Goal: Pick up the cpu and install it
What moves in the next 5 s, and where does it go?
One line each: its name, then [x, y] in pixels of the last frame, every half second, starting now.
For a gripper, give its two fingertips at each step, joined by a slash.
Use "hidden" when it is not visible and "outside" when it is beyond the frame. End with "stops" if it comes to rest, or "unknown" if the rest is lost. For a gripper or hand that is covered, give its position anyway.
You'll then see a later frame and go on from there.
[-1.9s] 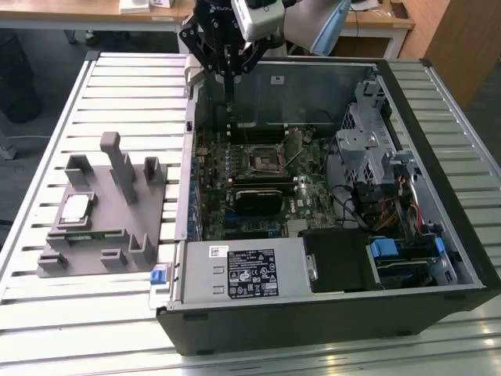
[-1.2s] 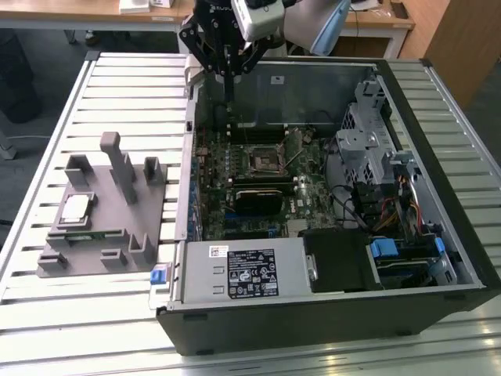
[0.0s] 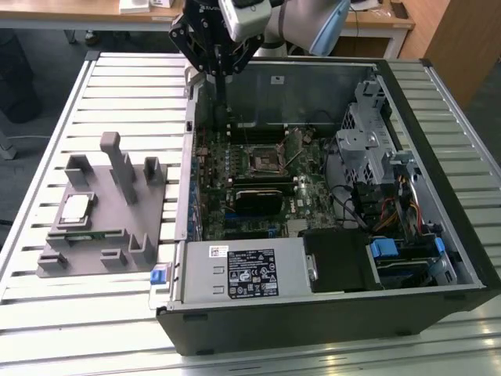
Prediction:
robot gripper: [218, 102]/[223, 102] [211, 102]/[216, 102] [204, 102]/[209, 102] [197, 102]/[202, 102] [190, 103]/[195, 103] [184, 103]/[188, 103] [177, 103]/[182, 103] [171, 103]/[176, 103] [166, 103]/[170, 103] [159, 104]/[164, 104] [153, 104]/[158, 104]

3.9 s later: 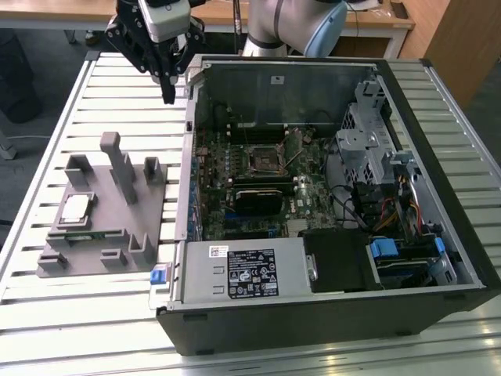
robot gripper: [167, 103]/[171, 103] [161, 104]/[165, 104] [155, 104]/[159, 104] [149, 104]/[153, 104] [142, 104]/[147, 104] [136, 104]/[141, 104] [129, 104]/[134, 104] [123, 104]/[128, 104] [116, 105]/[120, 105] [109, 105]/[114, 105] [100, 105]/[106, 105]

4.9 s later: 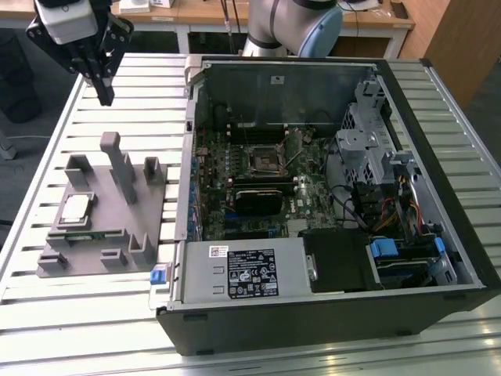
robot gripper: [103, 105]/[109, 105] [89, 106]/[96, 106] [74, 106]/[83, 106] [60, 107]/[70, 107] [45, 108]/[58, 107] [27, 108]/[45, 108] [8, 109]/[33, 109] [0, 110]/[22, 109] [0, 110]/[9, 109] [0, 114]/[9, 113] [0, 118]/[12, 117]

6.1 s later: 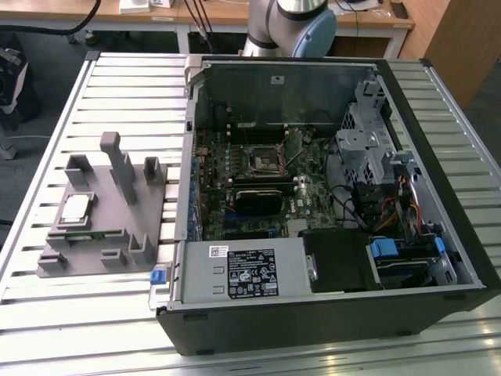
robot gripper: [0, 130]/[17, 129] [0, 135]/[23, 134] [0, 139]/[28, 138] [0, 144]/[34, 143] [0, 148]/[40, 147] [1, 153]/[45, 151] [4, 158]/[49, 157] [7, 163]/[53, 162] [9, 168]/[57, 167] [12, 172]/[61, 170] [15, 176]/[64, 174]

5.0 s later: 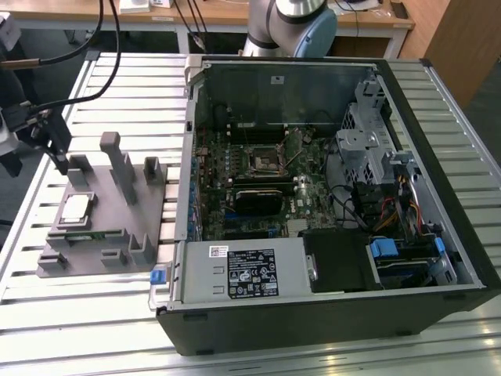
robot gripper: [15, 176]/[64, 174] [19, 181]/[68, 178] [23, 185]/[71, 182] [27, 188]/[74, 186] [31, 191]/[77, 189] [35, 195]/[79, 192] [38, 198]/[81, 195] [40, 200]/[83, 198] [43, 202]/[86, 200] [45, 205]/[88, 202] [47, 207]/[89, 204]

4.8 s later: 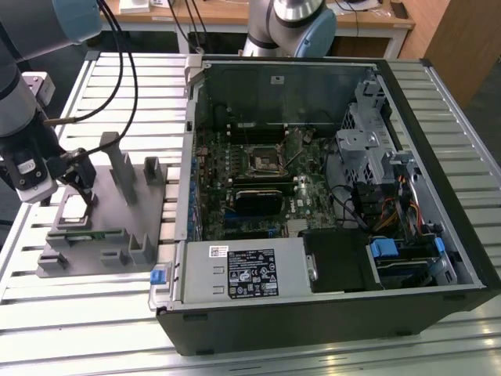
robot gripper: [46, 206]/[89, 204] [49, 207]/[89, 205] [52, 209]/[89, 207] [55, 210]/[89, 207] [57, 211]/[88, 208] [57, 211]/[88, 208] [58, 212]/[88, 209] stops

